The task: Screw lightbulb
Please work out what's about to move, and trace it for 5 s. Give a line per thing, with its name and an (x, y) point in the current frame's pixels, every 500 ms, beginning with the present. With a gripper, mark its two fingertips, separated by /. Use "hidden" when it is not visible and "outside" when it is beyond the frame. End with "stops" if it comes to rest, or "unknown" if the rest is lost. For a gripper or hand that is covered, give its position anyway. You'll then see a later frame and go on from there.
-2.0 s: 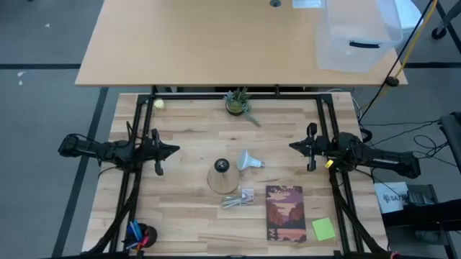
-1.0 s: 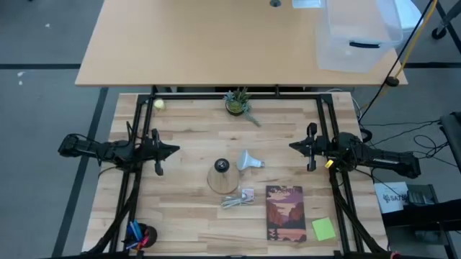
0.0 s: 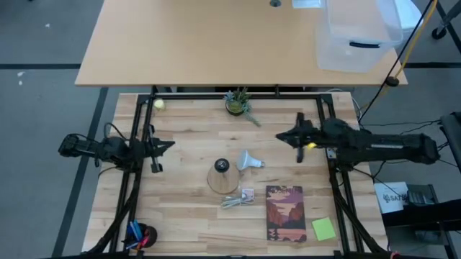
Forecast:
white lightbulb: (249, 161) (249, 161) (249, 161) (249, 161) (249, 161) (249, 161) (249, 160) (247, 152) (244, 137) (238, 137) (232, 146)
robot's left gripper: (176, 144)/(176, 144) (170, 140)/(170, 140) (179, 141)/(179, 143) (193, 142)/(194, 145) (202, 145)/(202, 149) stops
robot's right gripper: (274, 137)/(274, 136) (252, 135)/(252, 135) (251, 140)/(252, 138) (258, 151)/(259, 144) (255, 167)/(256, 155) (251, 167)/(253, 155) (249, 166)/(250, 158) (246, 160)/(247, 154) (244, 143)/(246, 136) (235, 144)/(236, 135) (223, 158)/(222, 148)

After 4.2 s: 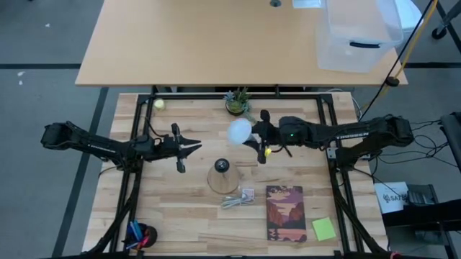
white lightbulb: (241, 132) (235, 141) (229, 150) (225, 152) (220, 155) (219, 157) (218, 159) (218, 159) (218, 159) (218, 161) (217, 163)
robot's left gripper: (202, 143)/(202, 146) (201, 142)/(202, 146) (201, 142)/(202, 146) (201, 142)/(202, 146) (201, 142)/(202, 146) (201, 142)/(202, 146) (203, 147)/(203, 151) (202, 139)/(204, 148) (212, 148)/(212, 152) (213, 154)/(213, 154) (214, 154)/(214, 154)
robot's right gripper: (239, 141)/(240, 133) (230, 154)/(229, 144) (222, 159)/(221, 149) (217, 161)/(215, 152) (214, 164)/(212, 155) (213, 166)/(212, 156) stops

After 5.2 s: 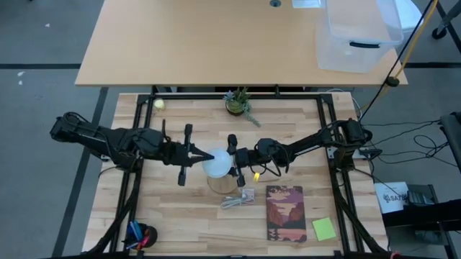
white lightbulb: (217, 163) (217, 158) (217, 156) (218, 156) (219, 156) stops
robot's left gripper: (213, 157)/(213, 157) (215, 155)/(215, 155) (216, 154)/(216, 154) (218, 155)/(218, 155) (218, 155)/(218, 155) (220, 155)/(220, 155) (221, 155)/(221, 155) (221, 153)/(221, 153) stops
robot's right gripper: (213, 168)/(212, 159) (213, 167)/(212, 159) (213, 168)/(212, 159) (216, 170)/(214, 156) (223, 168)/(221, 153) (233, 165)/(230, 151) (237, 166)/(234, 151) (237, 162)/(237, 147) (237, 168)/(236, 153) (235, 168)/(235, 153) (235, 163)/(236, 149)

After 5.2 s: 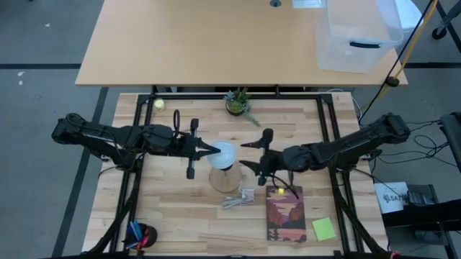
robot's right gripper: (240, 161)/(241, 147) (240, 165)/(242, 150) (239, 154)/(239, 154) (232, 151)/(232, 151) (243, 156)/(243, 156) (234, 165)/(236, 159) (229, 167)/(232, 152) (223, 169)/(225, 154) (218, 164)/(220, 152) stops

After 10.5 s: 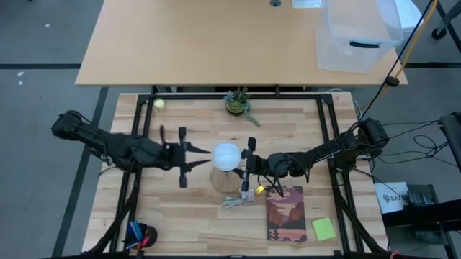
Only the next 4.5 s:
robot's left gripper: (210, 152)/(210, 159) (210, 154)/(210, 155) (216, 162)/(216, 162) (221, 161)/(221, 161) stops

